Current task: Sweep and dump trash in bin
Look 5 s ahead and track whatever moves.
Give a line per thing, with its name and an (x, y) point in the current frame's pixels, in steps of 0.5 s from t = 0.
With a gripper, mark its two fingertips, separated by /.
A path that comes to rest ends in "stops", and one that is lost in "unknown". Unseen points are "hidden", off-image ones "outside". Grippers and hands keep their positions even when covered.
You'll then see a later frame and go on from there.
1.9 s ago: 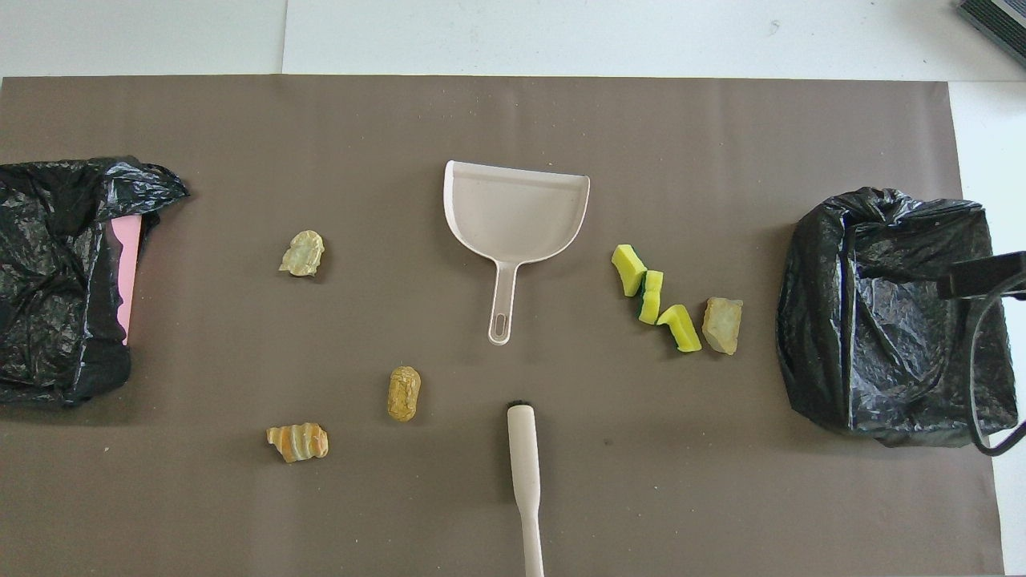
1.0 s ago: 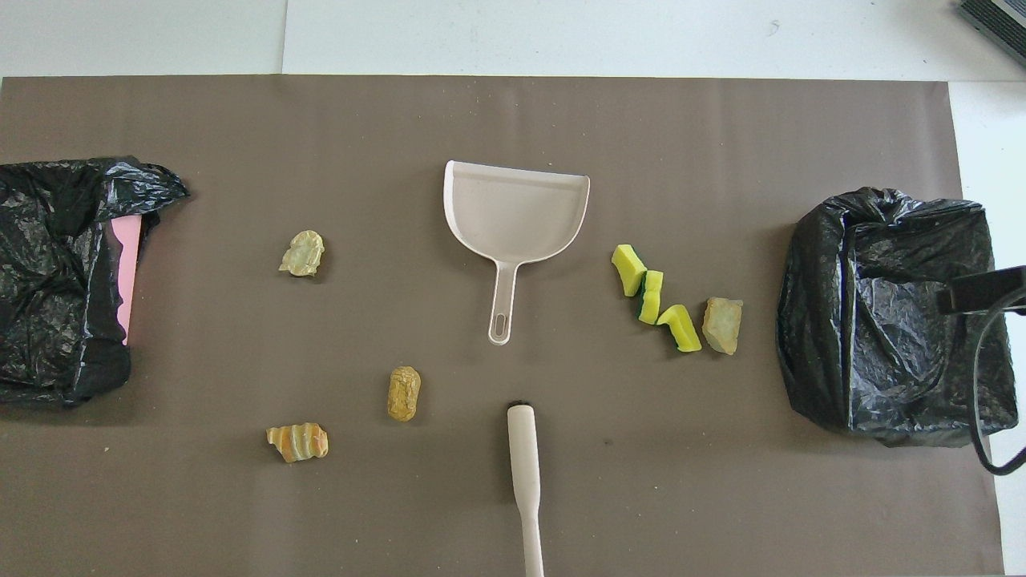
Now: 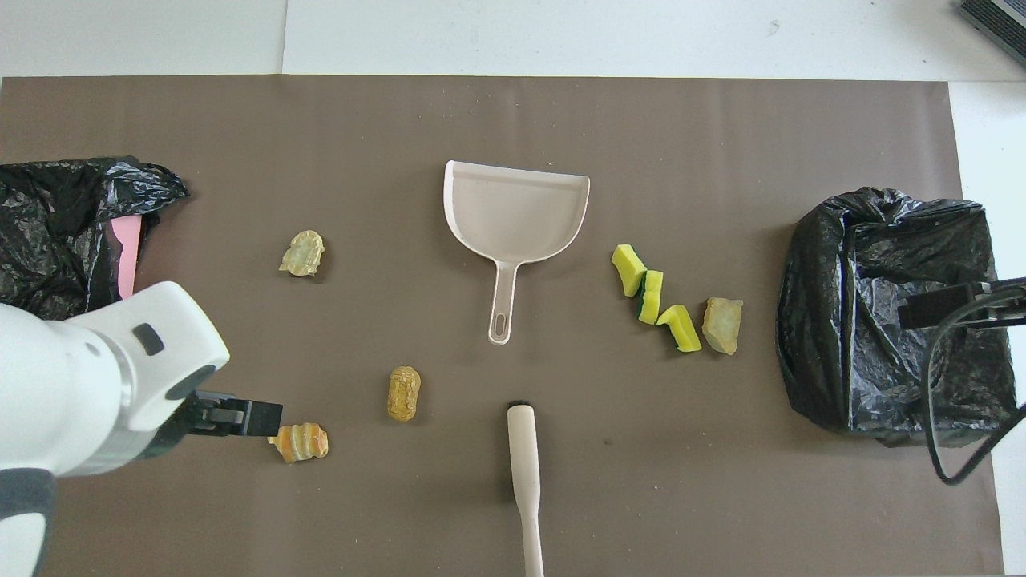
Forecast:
beige hand brush: (526, 489) (526, 489) (526, 489) (526, 489) (526, 489) (525, 490) (505, 490) (408, 481) (278, 484) (237, 520) (290, 504)
golden brown nugget: (404, 393) (404, 393) (404, 393) (404, 393) (404, 393) (404, 393) (404, 393) (390, 395) (328, 402) stops
robot's left gripper: (263, 416)/(172, 408) (421, 482)/(341, 475) (502, 536)/(430, 527) (553, 550)/(488, 544) (554, 552)/(509, 550) (544, 553)/(510, 553) (527, 555)/(510, 555) (419, 538)/(401, 541) (302, 528)/(281, 538) (278, 558)/(261, 573) (330, 536)/(316, 550)
robot's right gripper: (1001, 311)/(907, 316) (989, 307)/(897, 313) (841, 266)/(758, 268) (673, 252)/(605, 242) (632, 242)/(568, 228) (618, 245)/(554, 232) (541, 265)/(481, 254) (532, 282)/(474, 272) (537, 297)/(480, 290) (528, 300)/(488, 296) (516, 298)/(497, 299)

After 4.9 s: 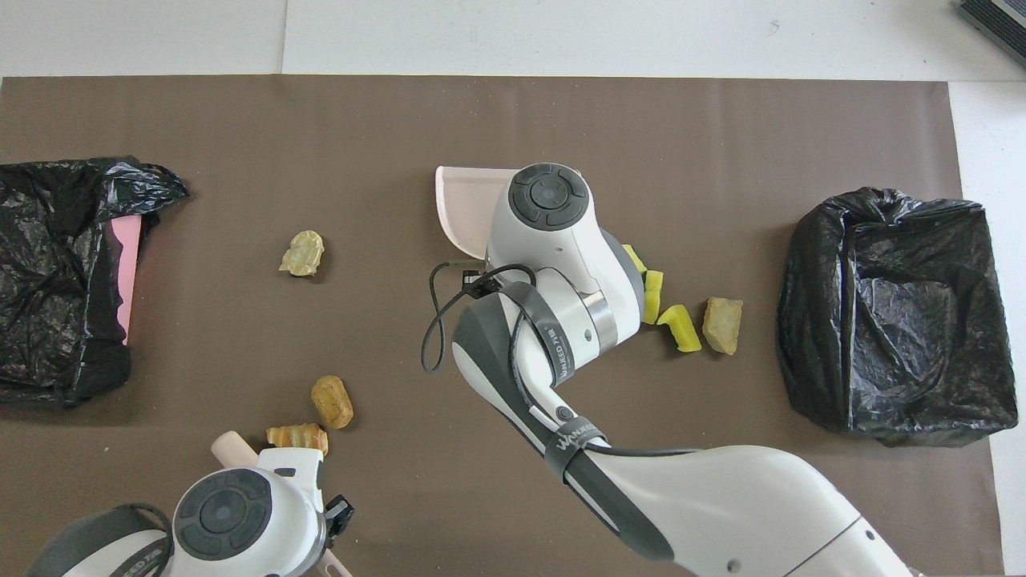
beige dustpan: (507, 231) (513, 217) (540, 294) (523, 339) (497, 349) stops
beige hand brush: (285, 510) (320, 469) (351, 449) (278, 403) (238, 326) (247, 297) (268, 304) (306, 348) (306, 383) (321, 425) (379, 434)
pale ridged food piece: (303, 253) (303, 253) (303, 253) (303, 253) (303, 253) (307, 255) (325, 274) (364, 316) (363, 322) (359, 321) (367, 317)
golden brown nugget: (332, 402) (337, 396) (371, 359) (377, 353) (377, 353) (377, 353) (377, 353) (388, 363) (391, 365) (391, 365) (414, 356)
striped croissant piece: (298, 441) (314, 417) (367, 392) (377, 388) (377, 388) (377, 388) (377, 388) (379, 393) (380, 394) (380, 394) (405, 391)
robot's left gripper: (325, 540)/(310, 555) (359, 493)/(346, 506) (385, 475)/(369, 482) (290, 452)/(270, 454) (230, 367)/(212, 365) (244, 322)/(228, 316) (251, 344)/(237, 336) (295, 395)/(281, 386) (300, 428)/(282, 424) (340, 470)/(323, 476) (403, 469)/(387, 476)
robot's right gripper: (516, 300)/(496, 299) (581, 283)/(564, 295) (638, 316)/(631, 336) (620, 345)/(617, 366) (584, 359)/(579, 379) stops

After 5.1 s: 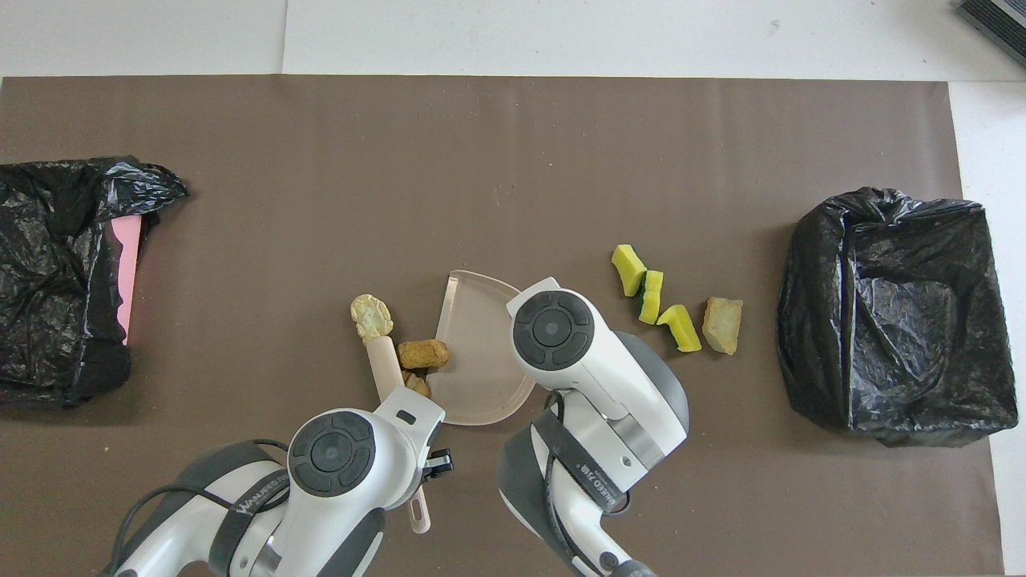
beige dustpan: (491, 351) (491, 351) (491, 351) (491, 351) (491, 351) (492, 351) (528, 335) (625, 299) (815, 295) (982, 305) (1000, 328)
beige hand brush: (399, 433) (420, 421) (335, 367) (319, 364) (392, 392) (413, 395) (392, 394) (416, 428) (470, 486) (508, 527) (507, 526)
pale ridged food piece: (370, 316) (367, 325) (367, 325) (367, 325) (436, 340) (471, 348) (506, 331) (603, 296) (793, 294) (964, 307) (914, 334)
golden brown nugget: (423, 353) (479, 340) (488, 339) (491, 338) (502, 334) (509, 329) (547, 312) (650, 281) (846, 275) (1012, 279) (975, 301)
striped croissant piece: (415, 389) (482, 386) (484, 386) (484, 386) (494, 383) (499, 381) (533, 368) (626, 341) (818, 341) (993, 354) (980, 376)
robot's left gripper: (420, 472)/(404, 477) (468, 471)/(451, 473) (371, 415)/(353, 417) (301, 403)/(283, 403) (407, 435)/(391, 435) (439, 437)/(423, 437) (388, 435)/(371, 435) (429, 471)/(412, 473) (502, 565)/(484, 566) outside outside
robot's right gripper: (580, 361)/(576, 381) (581, 361)/(576, 381) (581, 361)/(576, 381) (581, 361)/(576, 381) (581, 361)/(576, 381) (581, 361)/(576, 381) (610, 349)/(605, 370) (739, 331)/(731, 353) (982, 326)/(973, 350) outside outside

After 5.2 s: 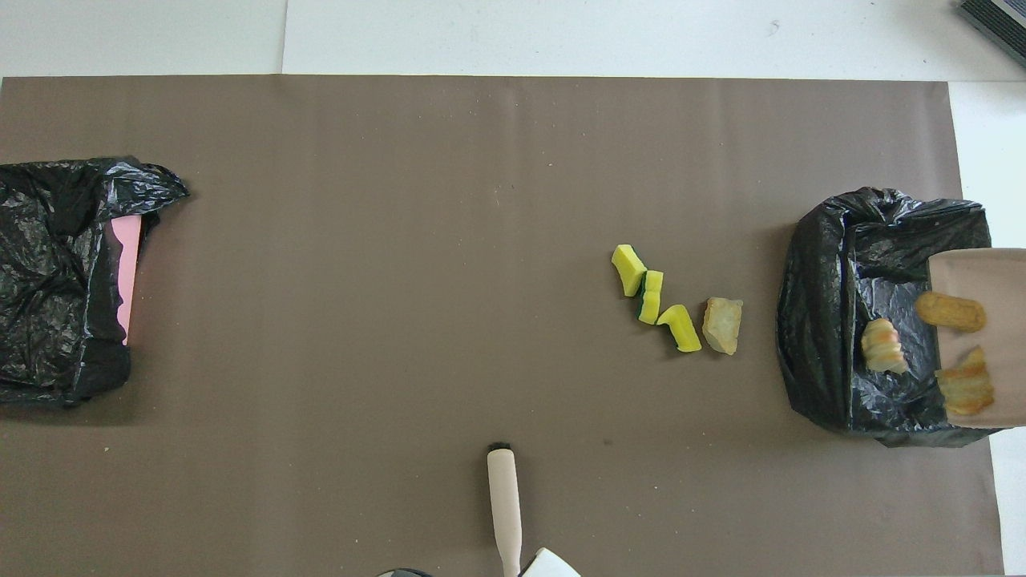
beige dustpan: (1004, 337) (1009, 333) (1016, 326) (968, 265) (781, 237) (600, 220) (505, 219) (483, 230) (483, 236) stops
pale ridged food piece: (882, 345) (866, 360) (866, 361) (866, 361) hidden hidden (866, 361) stops
golden brown nugget: (951, 311) (894, 325) (885, 322) (885, 322) hidden hidden (885, 322) stops
striped croissant piece: (967, 385) (905, 383) (901, 383) (901, 383) hidden hidden (901, 383) stops
robot's left gripper: outside (468, 428)/(400, 435) (297, 316)/(218, 315) (104, 272)/outside (47, 237)/outside (27, 271)/outside (28, 273)/outside (28, 273)/outside (28, 274)/outside (30, 274)/outside (89, 237)/outside
robot's right gripper: outside outside outside outside (883, 309)/(857, 324) (616, 310)/(593, 313) (479, 308)/(458, 306) (483, 310)/(463, 307) (505, 312)/(458, 310) (560, 394)/(487, 398) (563, 552)/(489, 565)

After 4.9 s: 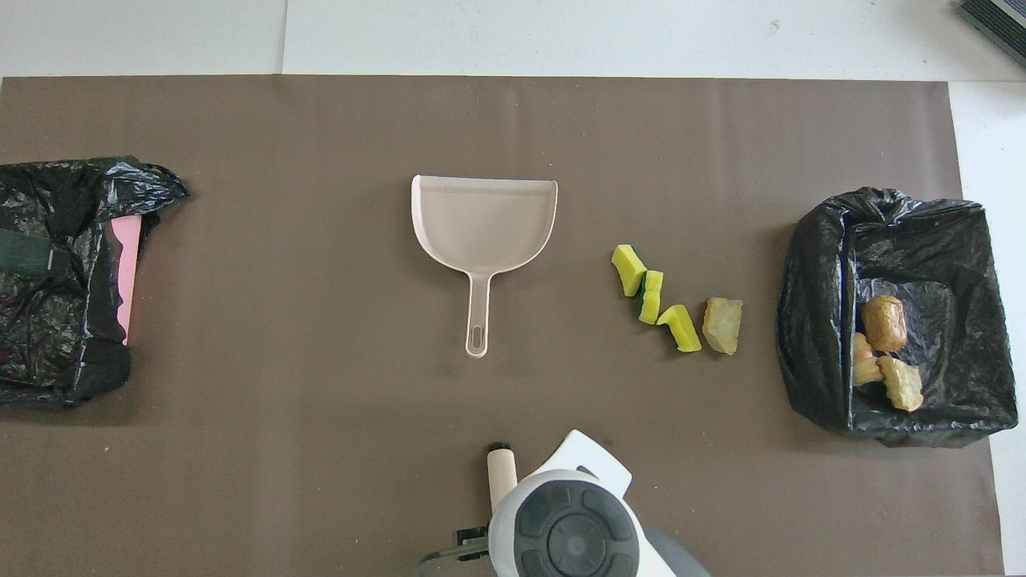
beige dustpan: (483, 240) (483, 240) (483, 240) (483, 240) (483, 240) (477, 236) (468, 241) (461, 260) (463, 284) (479, 312) (491, 327)
beige hand brush: (507, 526) (507, 526) (507, 526) (507, 526) (507, 526) (536, 511) (668, 430) (741, 368) (705, 367) (704, 357) (722, 354)
yellow-green sponge piece: (628, 268) (628, 268) (628, 268) (628, 268) (628, 268) (628, 268) (628, 268) (627, 266) (623, 263) (613, 265) (606, 268)
yellow-green sponge piece: (649, 297) (649, 297) (649, 297) (649, 297) (649, 297) (649, 297) (649, 297) (644, 296) (627, 295) (603, 297) (590, 298)
yellow-green sponge piece: (680, 327) (680, 327) (680, 327) (680, 327) (680, 327) (680, 327) (680, 327) (669, 328) (635, 329) (597, 333) (579, 335)
tan bread chunk: (723, 324) (723, 324) (723, 324) (723, 324) (723, 324) (723, 324) (723, 324) (709, 327) (669, 337) (627, 345) (609, 348)
robot's left gripper: (55, 260)/outside (263, 227)/(182, 212) (435, 245)/(370, 234) (502, 294)/(444, 285) (495, 305)/(458, 301) (475, 305)/(456, 303) (439, 315)/(420, 307) (399, 319)/(386, 304) (385, 325)/(377, 307) (394, 345)/(389, 326) (401, 353)/(398, 333)
robot's right gripper: (563, 525)/(488, 535) (558, 568)/outside outside outside outside outside (690, 487)/(670, 487) (802, 400)/(783, 405) (777, 400)/(760, 406) (687, 416)/(670, 420) (780, 388)/(762, 393)

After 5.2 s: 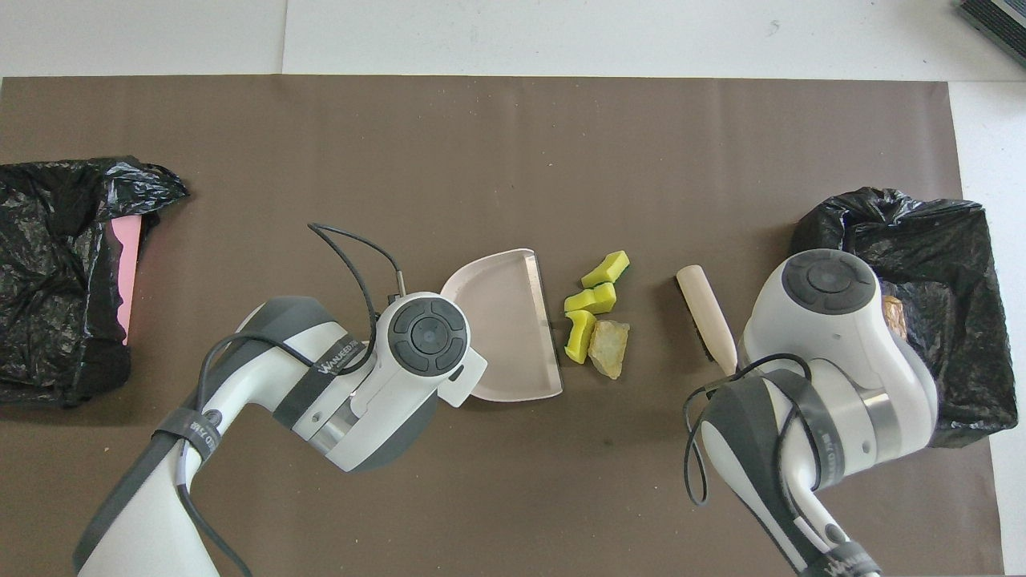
beige dustpan: (492, 329) (484, 333) (483, 338) (483, 338) (483, 338) (483, 337) (457, 317) (321, 287) (160, 266) (29, 266) hidden
beige hand brush: (728, 357) (616, 392) (603, 377) (681, 323) (589, 340) (596, 331) (646, 364) (595, 426) (550, 468) (543, 467) (542, 473)
yellow-green sponge piece: (606, 268) (584, 285) (560, 288) (566, 293) (536, 304) (519, 309) (494, 295) (360, 266) (188, 244) (30, 240) hidden
yellow-green sponge piece: (590, 298) (552, 297) (528, 284) (527, 285) (506, 291) (489, 292) (470, 273) (337, 240) (166, 216) (5, 213) hidden
yellow-green sponge piece: (579, 335) (549, 338) (464, 323) (462, 322) (462, 322) (462, 322) (440, 300) (299, 278) (135, 269) (0, 282) hidden
tan bread chunk: (609, 348) (570, 362) (505, 359) (503, 359) (503, 364) (503, 364) (472, 348) (342, 325) (183, 308) (46, 306) hidden
robot's left gripper: (400, 354)/(397, 335) (398, 367)/(393, 347) (395, 372)/(390, 353) (395, 372)/(390, 353) (394, 372)/(389, 352) (395, 370)/(390, 350) (364, 338)/(362, 318) (235, 299)/(233, 277) (33, 318)/(25, 295) outside outside
robot's right gripper: (758, 403)/(741, 408) (642, 440)/(626, 445) (617, 434)/(602, 436) (715, 366)/(698, 372) (616, 379)/(602, 386) (614, 383)/(600, 387) (670, 418)/(651, 419) (591, 533)/(570, 532) (564, 529)/(545, 529) (555, 528)/(538, 529) (556, 533)/(539, 534)

